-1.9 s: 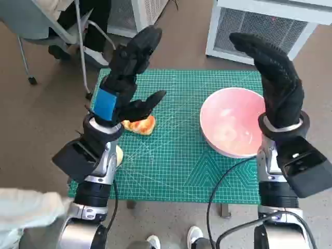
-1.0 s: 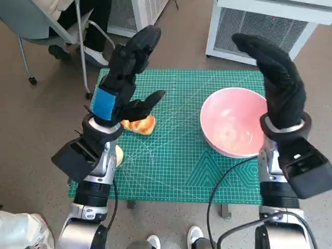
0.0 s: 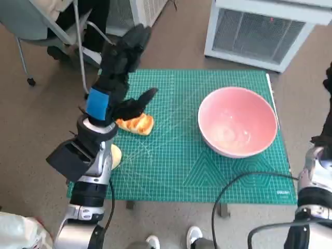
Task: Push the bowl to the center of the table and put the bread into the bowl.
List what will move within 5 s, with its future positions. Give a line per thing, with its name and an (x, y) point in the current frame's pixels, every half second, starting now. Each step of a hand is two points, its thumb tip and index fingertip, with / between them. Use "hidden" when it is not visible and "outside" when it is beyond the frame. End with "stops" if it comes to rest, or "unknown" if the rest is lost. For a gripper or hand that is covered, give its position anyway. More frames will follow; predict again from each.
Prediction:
pink bowl: (239, 122) (239, 122) (236, 121) (221, 119) (201, 120) (193, 122) stops
hand on the left: (157, 90)/(149, 28) (153, 89)/(144, 28) (148, 90)/(139, 30) (141, 93)/(130, 33) (131, 96)/(118, 37) (127, 98)/(110, 41) (120, 104)/(117, 55) (119, 114)/(130, 73) (125, 120)/(139, 87) (134, 125)/(146, 97) (142, 129)/(153, 107)
hand on the right: (331, 104)/(326, 83) (322, 99)/(306, 91) (302, 97)/(282, 95) (277, 92)/(258, 92) (256, 83)/(238, 85) (253, 74)/(233, 75) (280, 46)/(251, 37) (299, 64)/(241, 33) (306, 81)/(234, 38) (306, 89)/(235, 44) (306, 97)/(235, 50)

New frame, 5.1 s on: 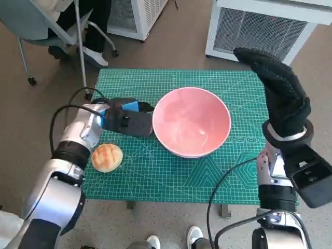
long bread roll: hidden (134, 122) (120, 124) (112, 77) (155, 63) (187, 104) (185, 114) (194, 122) (191, 125) (188, 127) (186, 130)
hand on the left: (144, 130)/(154, 109) (142, 130)/(150, 114) (127, 127)/(135, 110) (110, 85)/(126, 63) (154, 80)/(173, 52) (183, 117)/(204, 97) (179, 127)/(201, 109) (170, 126)/(203, 100) (143, 138)/(172, 109) (116, 150)/(141, 117) (96, 160)/(117, 125)
hand on the right: (306, 99)/(236, 51) (308, 103)/(237, 54) (308, 103)/(238, 54) (308, 103)/(238, 54) (307, 103)/(237, 55) (308, 104)/(237, 55) (310, 107)/(240, 57) (310, 107)/(240, 57) (307, 106)/(237, 58) (304, 105)/(235, 59) (302, 104)/(232, 59)

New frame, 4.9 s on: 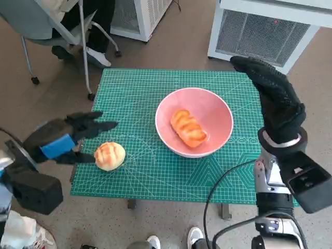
round bread bun: (107, 157) (107, 157) (107, 157) (108, 150) (105, 151) (119, 112) (139, 102) (165, 112) (191, 121) (200, 118) (199, 117)
hand on the left: (95, 159)/(117, 124) (100, 164)/(120, 131) (106, 168)/(123, 137) (110, 159)/(124, 137) (108, 161)/(120, 142) (121, 127)/(133, 102) (140, 117)/(155, 91) (162, 123)/(183, 97) (185, 130)/(210, 104) (194, 106)/(206, 59) (178, 90)/(174, 27)
hand on the right: (302, 105)/(232, 60) (301, 103)/(230, 59) (300, 102)/(229, 58) (302, 103)/(231, 57) (303, 103)/(232, 58) (305, 103)/(233, 57) (304, 103)/(233, 57) (303, 103)/(232, 57) (302, 103)/(231, 57) (309, 103)/(237, 55) (310, 93)/(238, 44)

